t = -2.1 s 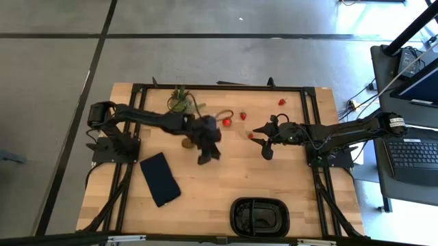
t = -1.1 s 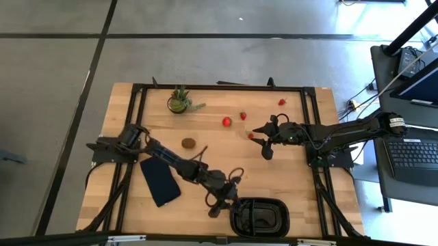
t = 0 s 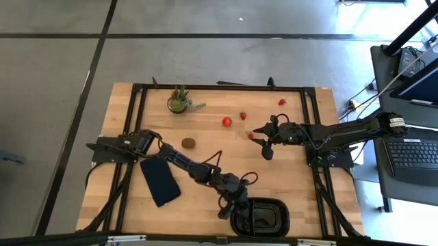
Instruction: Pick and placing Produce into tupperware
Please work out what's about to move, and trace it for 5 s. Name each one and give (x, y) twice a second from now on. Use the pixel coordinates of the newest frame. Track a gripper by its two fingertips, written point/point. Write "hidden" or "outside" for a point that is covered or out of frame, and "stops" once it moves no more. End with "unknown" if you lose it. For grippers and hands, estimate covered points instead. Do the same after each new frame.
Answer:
robot's left gripper: (250, 206)/(245, 214) (233, 158)/(232, 167) (200, 133)/(202, 140) (190, 128)/(193, 134) (185, 127)/(188, 133) (182, 128)/(185, 133) stops
robot's right gripper: (251, 139)/(253, 131) (253, 136)/(257, 129) (269, 123)/(275, 118) (269, 125)/(275, 120) (272, 131)/(278, 126) (275, 136)/(280, 130) (277, 136)/(281, 132) (278, 136)/(280, 134) (279, 135)/(279, 134) (282, 138)/(282, 138) (274, 159)/(274, 159)

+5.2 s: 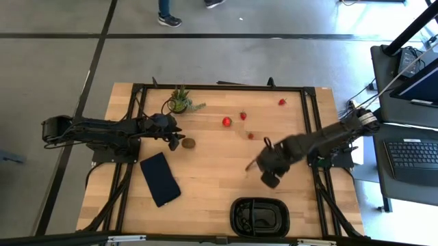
robot's left gripper: (182, 131)/(185, 136) (182, 130)/(185, 136) (183, 130)/(185, 135) (183, 130)/(185, 135) (185, 133)/(187, 139) (189, 139)/(188, 146) (192, 139)/(188, 152) (192, 132)/(190, 149) (189, 134)/(188, 150) stops
robot's right gripper: (276, 174)/(276, 174) (272, 208)/(272, 208) (270, 213)/(271, 212) (269, 214)/(271, 212) (265, 207)/(269, 197) (266, 158)/(271, 148) (266, 145)/(271, 135) (262, 131)/(267, 122) stops

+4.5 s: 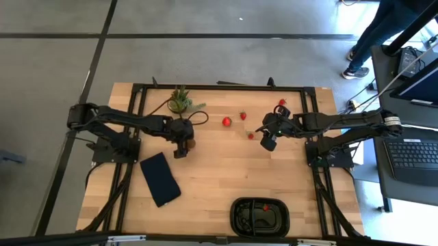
brown kiwi: (188, 143) (188, 143) (188, 143) (188, 143) (188, 143) (188, 143) (197, 146) (220, 161) (248, 188) (260, 211) (261, 218)
robot's left gripper: (187, 134)/(188, 150) (186, 136)/(187, 151) (187, 136)/(189, 151) (188, 136)/(189, 151) (188, 137)/(189, 150) (188, 138)/(189, 148) (192, 140)/(193, 149) (222, 154)/(218, 165) (252, 184)/(246, 195) (264, 210)/(255, 219) (265, 212)/(257, 222)

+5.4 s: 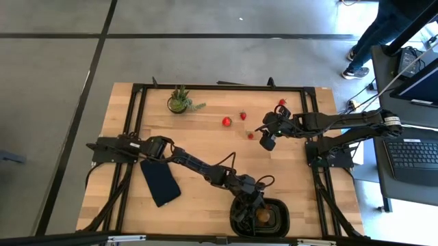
brown kiwi: (263, 215) (275, 224) (272, 228) (269, 228) stops
robot's left gripper: (266, 209)/(259, 220) (267, 207)/(258, 220) (255, 178)/(249, 191) (222, 144)/(219, 158) (192, 129)/(194, 142) (187, 129)/(190, 140) stops
robot's right gripper: (260, 131)/(265, 122) (260, 131)/(265, 122) (260, 132)/(266, 124) (262, 126)/(268, 119) (256, 121)/(262, 114) (250, 122)/(257, 115) (248, 135)/(254, 129) (248, 140)/(253, 133) (249, 138)/(251, 134) (250, 138)/(253, 134) (261, 158)/(264, 154)

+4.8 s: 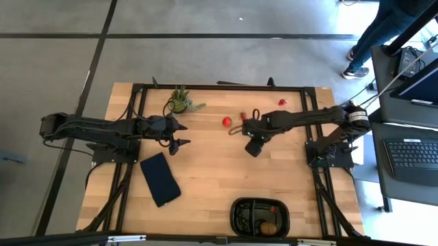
robot's right gripper: (255, 142)/(258, 138) (268, 193)/(272, 188) (269, 215)/(272, 210) (269, 216)/(273, 210) (267, 215)/(273, 208) (266, 192)/(272, 183) (261, 144)/(269, 136) (269, 101)/(279, 97) (276, 89)/(286, 89) (274, 94)/(283, 94) (277, 95)/(286, 95)

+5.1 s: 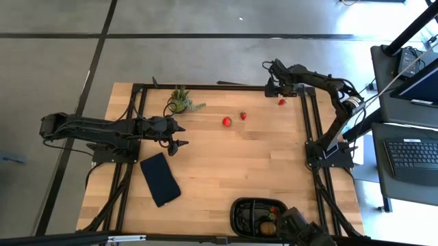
robot's right gripper: (277, 96)/(286, 96) (277, 100)/(286, 101) (278, 102)/(287, 102) (281, 106)/(290, 105) stops

